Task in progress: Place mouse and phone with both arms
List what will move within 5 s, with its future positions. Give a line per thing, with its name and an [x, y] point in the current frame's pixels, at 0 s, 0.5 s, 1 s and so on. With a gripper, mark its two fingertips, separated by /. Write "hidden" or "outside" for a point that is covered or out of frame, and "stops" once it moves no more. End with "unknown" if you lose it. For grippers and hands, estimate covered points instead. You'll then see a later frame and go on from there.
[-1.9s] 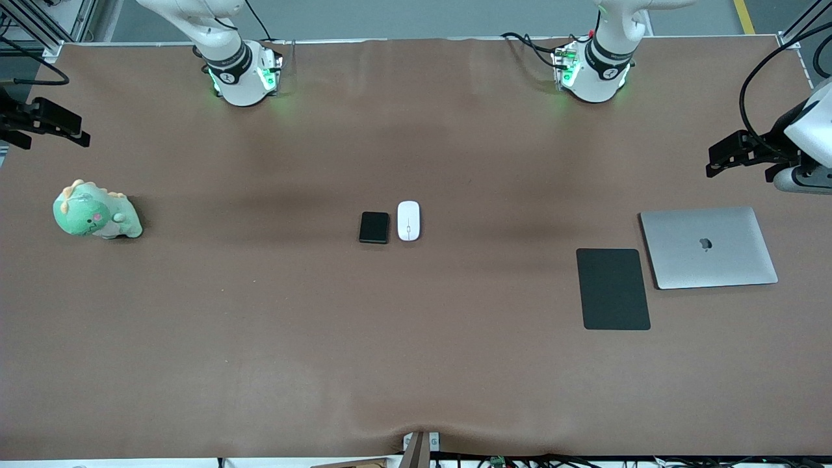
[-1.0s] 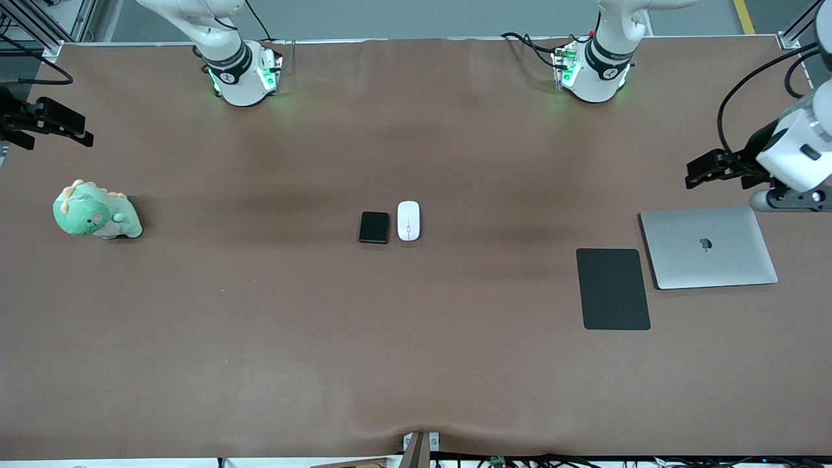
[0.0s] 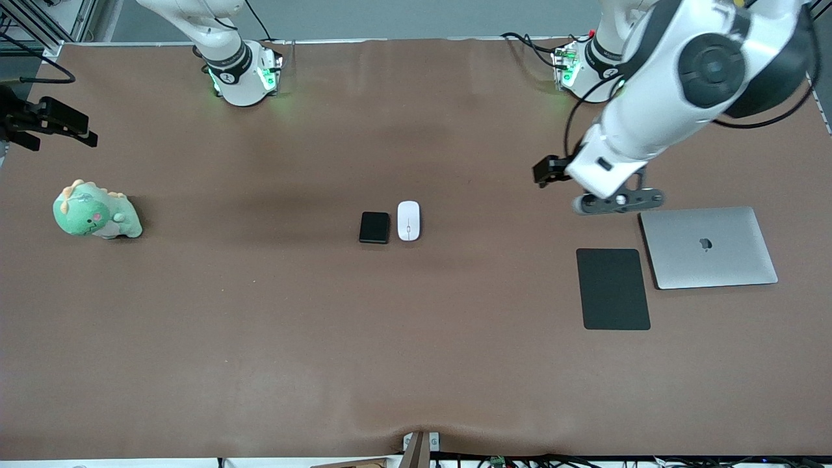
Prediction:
robot's left gripper: [543, 183]/[590, 180] [488, 189]/[532, 186] [449, 200]/[490, 195] [417, 219]/[454, 212] [391, 223]/[426, 219] [392, 223]/[425, 219] [394, 223]/[427, 219] [393, 222]/[425, 219] [392, 222]/[424, 219] stops
robot's right gripper: [42, 146]/[95, 142] [45, 147]/[97, 143] [46, 148]/[98, 144] [47, 150]/[99, 146] [51, 153]/[102, 149] [52, 155]/[103, 150] [77, 169]/[124, 165] [92, 180]/[137, 175] [117, 186]/[161, 179] [134, 188]/[176, 179] [145, 192]/[185, 182]

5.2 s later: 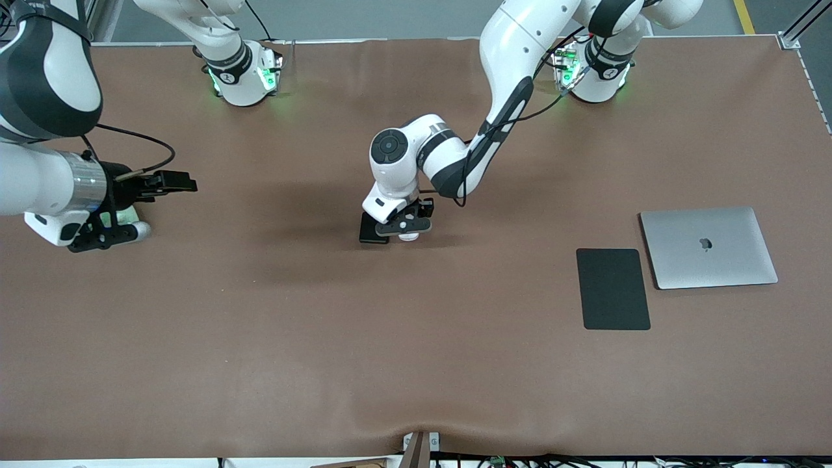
white computer mouse: [408, 220] hidden hidden [537, 266] [578, 272] [609, 280] [609, 290] [612, 299] stops
robot's left gripper: [397, 222]/[418, 220] [416, 237]/[438, 232] [482, 272]/[506, 265] [532, 277]/[558, 272] [565, 281]/[591, 279] [607, 282]/[632, 283] [596, 292]/[619, 294] [602, 301]/[625, 304] [601, 305]/[625, 308] [598, 307]/[634, 311] [620, 296]/[660, 299]
robot's right gripper: [156, 195]/[196, 185] [191, 204]/[231, 197] [238, 220]/[276, 212] [273, 224]/[311, 218] [307, 231]/[343, 225] [331, 240]/[365, 236] [347, 236]/[380, 233] [353, 230]/[385, 230] [357, 227]/[389, 226] [359, 227]/[391, 227] [357, 226]/[384, 227]

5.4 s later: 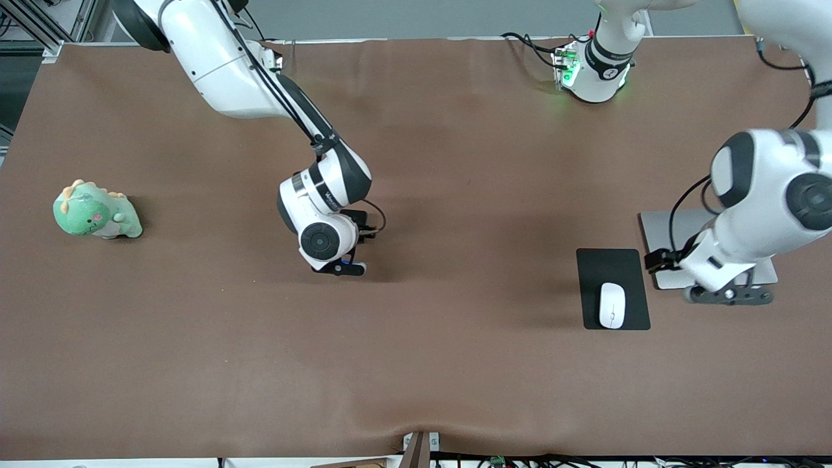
small black phone: [352, 226] [323, 223] [294, 220] [273, 223] [248, 226] [224, 227] [204, 227] stops
robot's left gripper: [652, 270]/[697, 271] [682, 221]/[734, 223] [707, 177]/[764, 177] [709, 165]/[766, 165] [702, 161]/[758, 163] [707, 164]/[764, 167] [702, 165]/[760, 171] [688, 165]/[744, 172] [688, 165]/[744, 171] [700, 166]/[757, 171] [703, 166]/[759, 171]
robot's right gripper: [338, 225]/[365, 227] [304, 225]/[332, 226] [277, 220]/[305, 220] [258, 222]/[286, 223] [234, 227]/[260, 226] [208, 230]/[234, 229] [190, 228]/[216, 227] [183, 225]/[209, 224] [179, 233]/[211, 230] [140, 268]/[175, 254] [101, 301]/[143, 286]

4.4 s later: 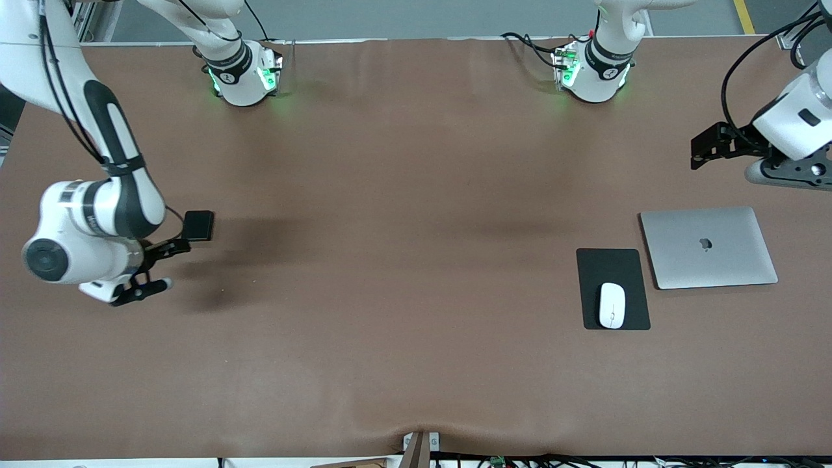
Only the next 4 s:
robot's right gripper: [153, 257]/[187, 246] [112, 294]/[152, 278] [56, 321]/[107, 303] outside/[54, 273] outside/[52, 160] [5, 166]/[61, 149] [50, 146]/[103, 140] [69, 142]/[121, 135] [67, 140]/[120, 131]

